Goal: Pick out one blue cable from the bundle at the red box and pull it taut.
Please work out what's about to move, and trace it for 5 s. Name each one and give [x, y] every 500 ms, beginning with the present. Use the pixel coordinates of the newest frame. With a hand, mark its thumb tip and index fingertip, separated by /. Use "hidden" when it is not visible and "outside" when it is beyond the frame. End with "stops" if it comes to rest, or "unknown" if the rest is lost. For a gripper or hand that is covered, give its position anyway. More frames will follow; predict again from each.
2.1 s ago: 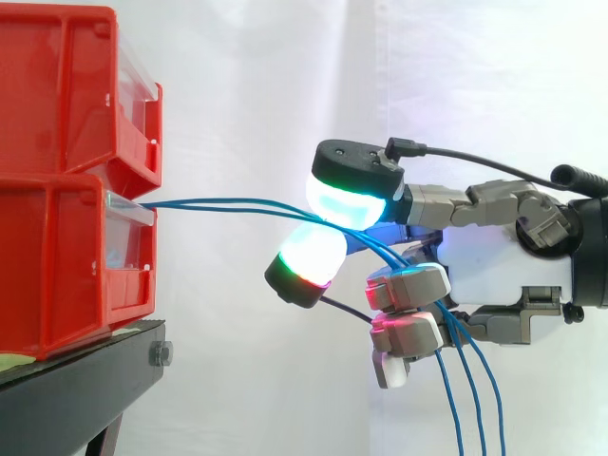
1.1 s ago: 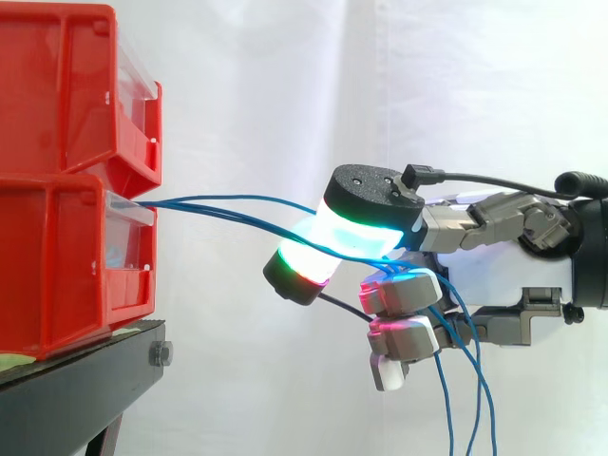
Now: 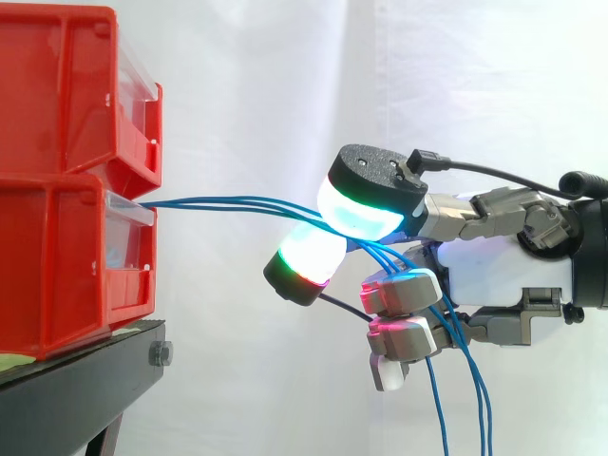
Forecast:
blue cable: [355, 239] [355, 237] [353, 245] [318, 270] [293, 285] [287, 287] [282, 288] stops
blue cable: [344, 236] [346, 235] [344, 243] [339, 248] [337, 244] [340, 239] [340, 239] [329, 262] [324, 270] [333, 253] [344, 239]
five-fingered robot hand: [333, 211]/[304, 256] [328, 193]/[303, 256] [327, 217]/[303, 256] [340, 253]/[302, 256] [343, 252]/[300, 257] [336, 220]/[297, 259] [331, 202]/[295, 260] [335, 241]/[296, 260] [340, 262]/[296, 261] [339, 240]/[296, 261] [329, 207]/[297, 260]

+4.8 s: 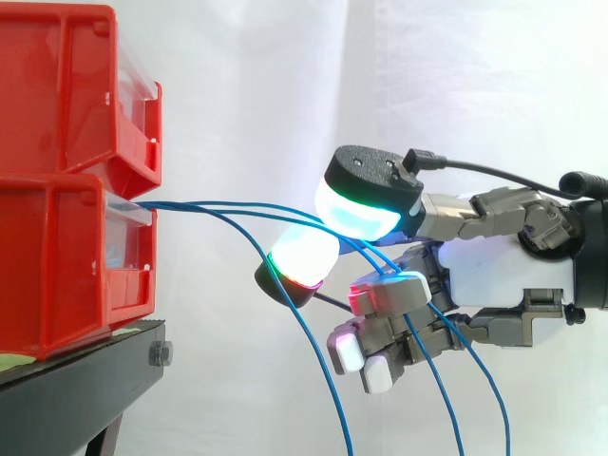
blue cable with white tie: [361, 241] [365, 241] [351, 238] [340, 235] [345, 228] [366, 206] [366, 209] [355, 216] [363, 231] [363, 235] [340, 245]
blue cable: [345, 239] [343, 237] [336, 241] [328, 245] [323, 255] [338, 277] [356, 277] [331, 260] [341, 244] [342, 239] [327, 247]
five-fingered robot hand: [333, 213]/[297, 260] [325, 198]/[297, 260] [324, 212]/[298, 260] [324, 226]/[298, 260] [332, 245]/[304, 254] [349, 270]/[325, 228] [349, 269]/[324, 229] [347, 272]/[310, 237] [333, 220]/[307, 254] [333, 209]/[306, 256] [335, 190]/[289, 264]

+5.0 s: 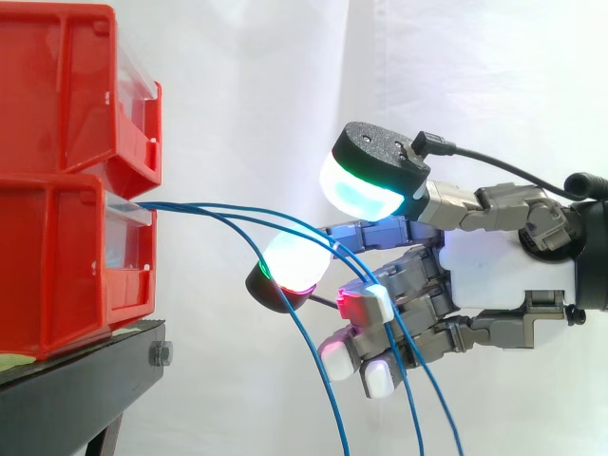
blue cable with white tie: [340, 245] [336, 253] [348, 252] [348, 249] [351, 248] [354, 250] [355, 252] [353, 248] [357, 238] [368, 223] [373, 231]
blue cable: [327, 247] [321, 248] [334, 245] [334, 245] [336, 245] [338, 245] [338, 246] [338, 246] [346, 236] [283, 274] [254, 293]
five-fingered robot hand: [335, 190]/[289, 264] [336, 192]/[292, 267] [325, 196]/[295, 265] [325, 206]/[295, 266] [324, 214]/[297, 267] [322, 219]/[299, 268] [323, 223]/[300, 269] [324, 221]/[303, 269] [340, 217]/[323, 265] [356, 208]/[339, 254] [371, 222]/[353, 268]

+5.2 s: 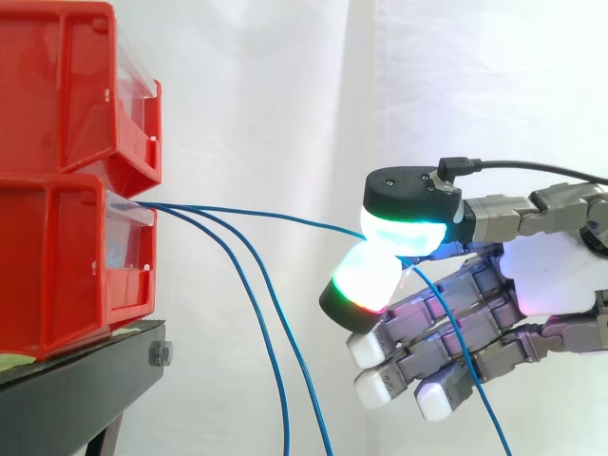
blue cable with white tie: [373, 241] [377, 237] [392, 243] [390, 245] [387, 257] [406, 262] [419, 267] stops
five-fingered robot hand: [377, 234]/[358, 279] [378, 227]/[358, 274] [378, 222]/[358, 269] [382, 230]/[363, 276] [391, 247]/[370, 293] stops

